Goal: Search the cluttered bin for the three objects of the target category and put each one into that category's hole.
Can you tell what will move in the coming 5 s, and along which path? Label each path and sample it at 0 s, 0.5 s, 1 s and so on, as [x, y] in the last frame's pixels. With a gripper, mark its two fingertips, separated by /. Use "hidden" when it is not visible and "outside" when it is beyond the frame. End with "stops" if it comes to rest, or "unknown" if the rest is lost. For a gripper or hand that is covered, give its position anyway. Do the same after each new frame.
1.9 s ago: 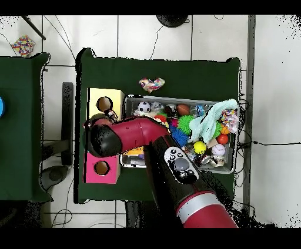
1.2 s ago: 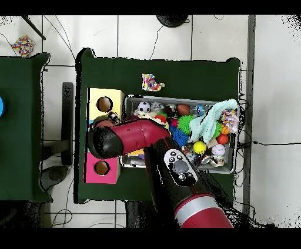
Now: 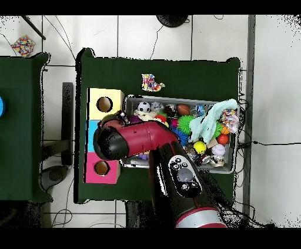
gripper: [112, 116]/[121, 111] [117, 110]/[126, 105] [129, 98]/[137, 92] [138, 81]/[147, 75] [140, 81]/[149, 75] [140, 74]/[148, 68] [141, 64]/[149, 58] [142, 62]/[150, 56] [146, 67]/[154, 61] [146, 71]/[154, 66] [147, 79]/[154, 73]

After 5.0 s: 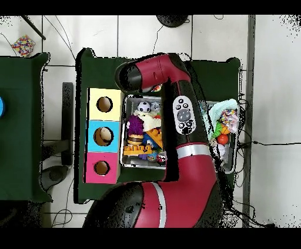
gripper: [147, 77]/[154, 72] [147, 82]/[154, 77] [147, 85]/[154, 80] [147, 85]/[154, 80] [147, 85]/[154, 80] [147, 86]/[154, 81] [149, 86]/[156, 81] [150, 87]/[157, 81] [155, 84]/[155, 84] stops

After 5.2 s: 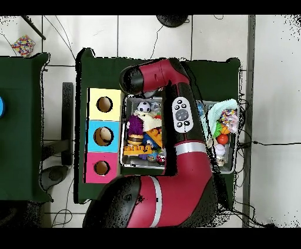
multicolored spotted cloth: [152, 83] [152, 83] hidden hidden hidden hidden hidden hidden hidden [138, 86] [130, 94]
gripper: [154, 86]/[156, 84] [152, 88]/[159, 82] [151, 88]/[158, 83] [150, 93]/[157, 88] [152, 91]/[155, 89] [154, 90]/[154, 90] [153, 91]/[153, 91] [154, 92]/[154, 92] [150, 91]/[150, 91] [141, 89]/[141, 89] [133, 100]/[133, 100]

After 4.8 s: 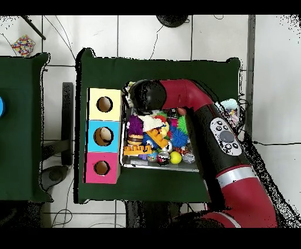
multicolored spotted cloth: [134, 90] [126, 99] [117, 107] [108, 112] [103, 110] [99, 106] [98, 104] [97, 104] [96, 104] [98, 102] [102, 99]
gripper: [135, 97]/[135, 97] [128, 106]/[128, 106] [119, 115]/[119, 115] [110, 122]/[110, 122] [105, 119]/[105, 119] [99, 115]/[99, 115] [99, 112]/[99, 112] [99, 111]/[99, 111] [97, 113]/[97, 113] [100, 110]/[100, 110] [103, 107]/[103, 107]

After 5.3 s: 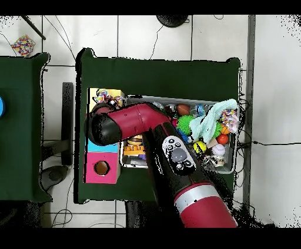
multicolored spotted cloth: [104, 97] [107, 95] [108, 96] [106, 97] [105, 98] [106, 98] hidden [108, 104] [108, 105] stops
gripper: [106, 104]/[106, 104] [108, 102]/[108, 102] [109, 103]/[109, 103] [110, 103]/[110, 103] [110, 103]/[110, 103] [111, 103]/[111, 103] [112, 104]/[112, 104] [114, 110]/[114, 110] [116, 114]/[116, 114] [117, 115]/[117, 115] [116, 118]/[116, 118]

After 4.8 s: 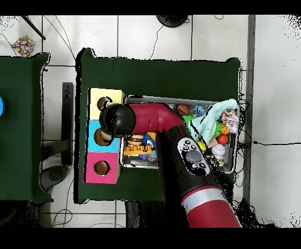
multicolored spotted cloth: [109, 107] [108, 107] [106, 107] [103, 104] [102, 102] [99, 101] [99, 101] [101, 99] [104, 95] [105, 94] [103, 99]
gripper: [117, 117]/[117, 117] [115, 119]/[115, 119] [112, 119]/[112, 119] [107, 115]/[107, 115] [105, 109]/[105, 109] [101, 110]/[101, 110] [100, 109]/[100, 109] [103, 107]/[103, 107] [104, 102]/[104, 102] [107, 102]/[107, 102] [108, 108]/[108, 108]

